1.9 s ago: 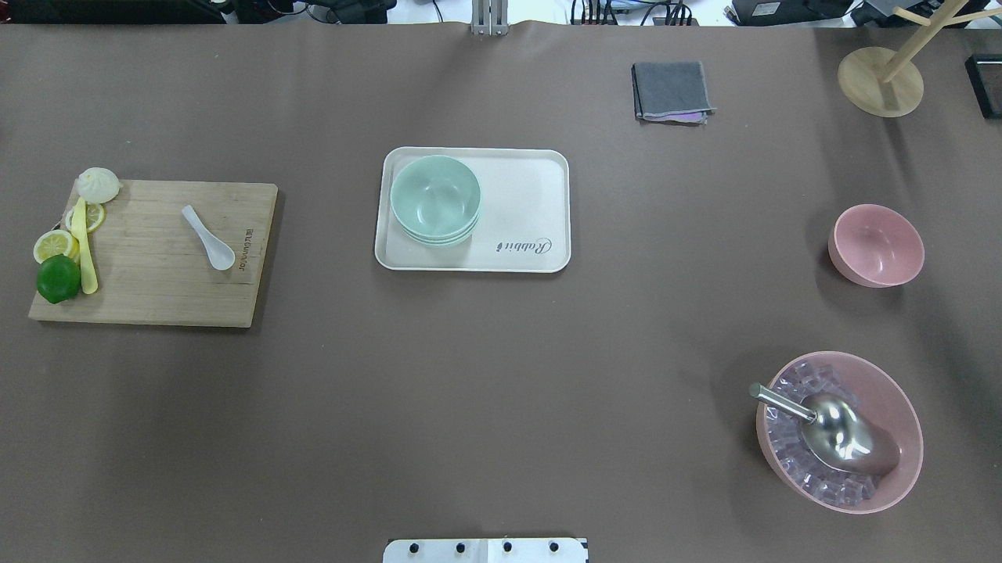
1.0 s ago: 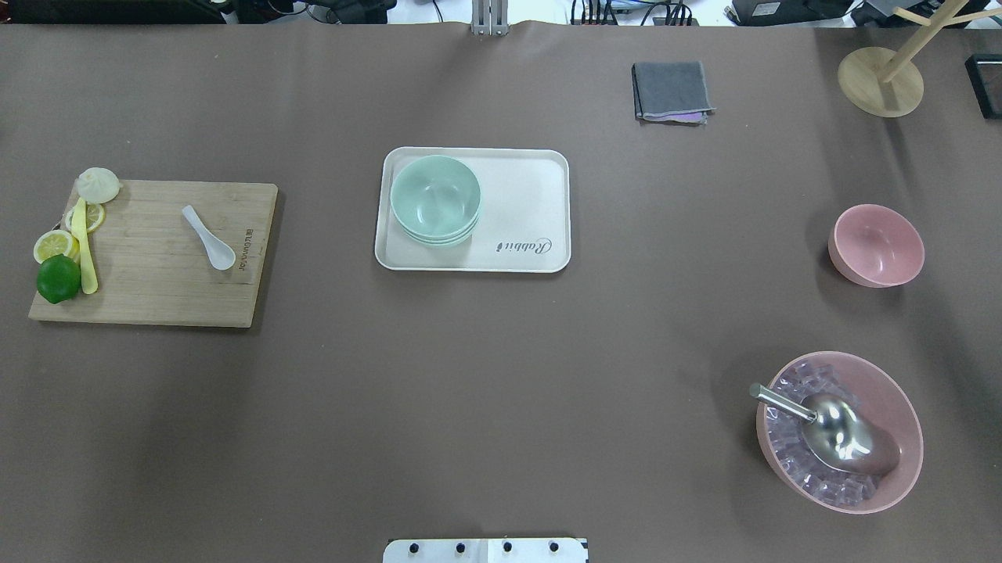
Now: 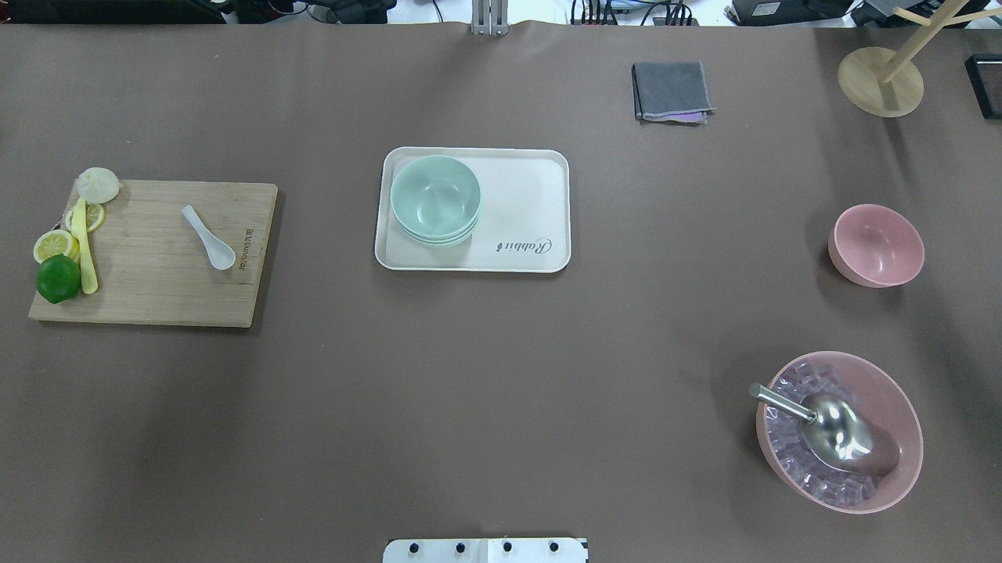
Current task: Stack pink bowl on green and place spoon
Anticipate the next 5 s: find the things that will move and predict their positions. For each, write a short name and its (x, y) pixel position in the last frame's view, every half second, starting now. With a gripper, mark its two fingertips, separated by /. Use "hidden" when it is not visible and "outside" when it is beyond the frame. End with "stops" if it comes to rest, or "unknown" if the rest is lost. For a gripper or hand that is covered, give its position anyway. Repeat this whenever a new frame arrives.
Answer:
small pink bowl: (877, 246) (877, 246) (877, 246) (877, 246) (877, 246) (877, 246) (872, 247) (788, 202) (639, 163) (511, 158) (443, 168)
robot's left gripper: outside outside outside outside outside outside outside outside (37, 177)/(103, 164) (110, 194)/(170, 174) (141, 215)/(198, 195)
robot's right gripper: outside outside outside (957, 205)/outside (902, 232)/(949, 225) (898, 243)/(925, 239) (907, 245)/(910, 245) (852, 206)/(854, 205) (680, 161)/(682, 162) (538, 176)/(541, 177) (468, 188)/(471, 189)

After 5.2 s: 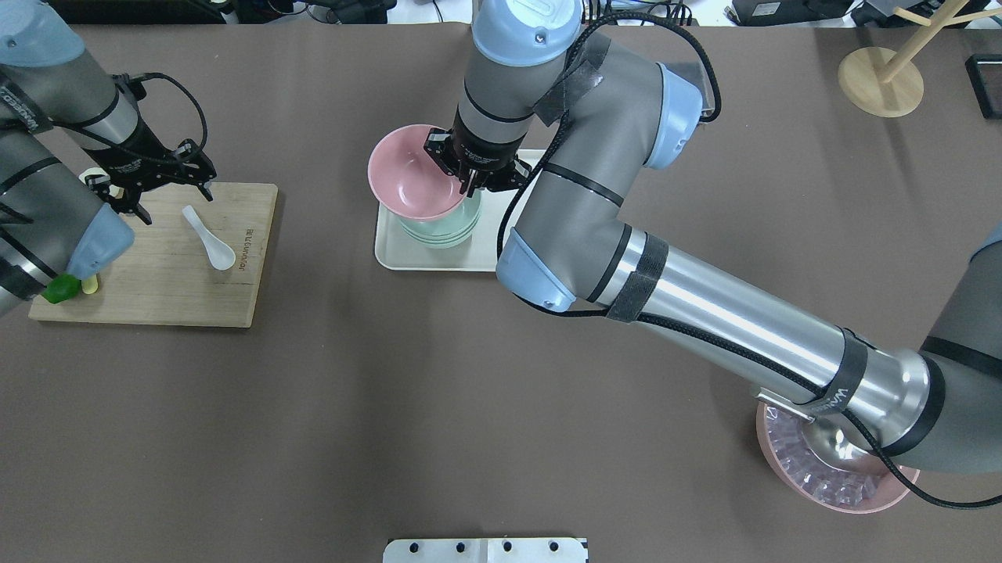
small pink bowl: (418, 172) (422, 179) (424, 181) (435, 194) stops
white soup spoon: (211, 241) (211, 241) (211, 241) (207, 249) (223, 242) (299, 197) (366, 169) (406, 174) (425, 185) stops
robot's left gripper: (153, 220)/(208, 199) (166, 232)/(217, 212) (177, 242)/(220, 224) (193, 241)/(209, 234) (217, 227)/(221, 225) (299, 176)/(302, 174) (367, 153)/(371, 151) (403, 160)/(418, 151) (262, 168)/(314, 148) (18, 191)/(75, 198) outside
robot's right gripper: (467, 192)/(470, 193) (470, 198)/(472, 199) (470, 198)/(472, 199) (464, 172)/(499, 186) (535, 151)/(594, 175) (678, 150)/(735, 165) (790, 171)/(847, 176) (821, 185)/(877, 186) (839, 184)/(895, 183) (916, 178)/(971, 170) (972, 185)/outside

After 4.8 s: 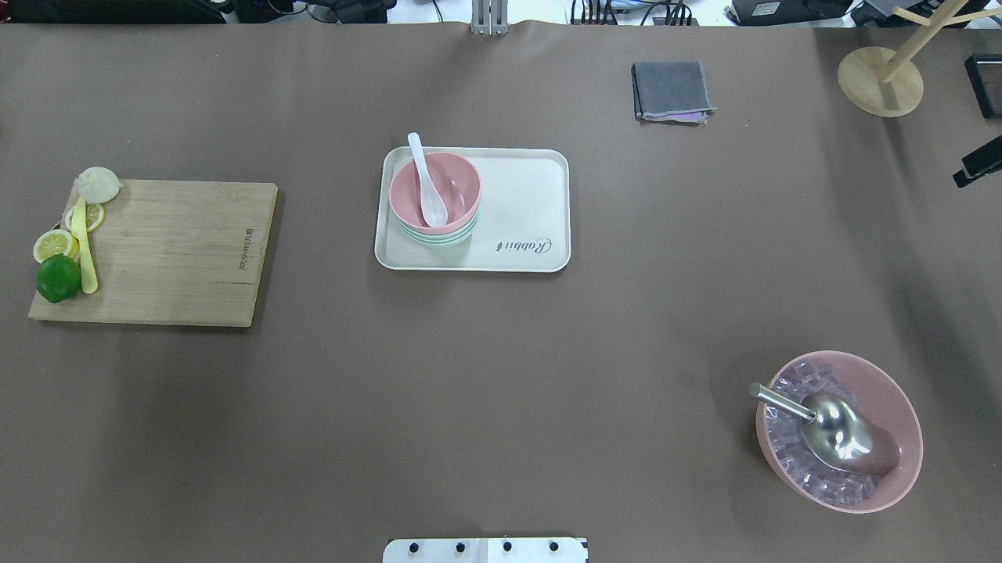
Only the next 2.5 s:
robot's right gripper: (957, 182)/outside (977, 186)/outside (979, 190)/outside (989, 212)/outside stops

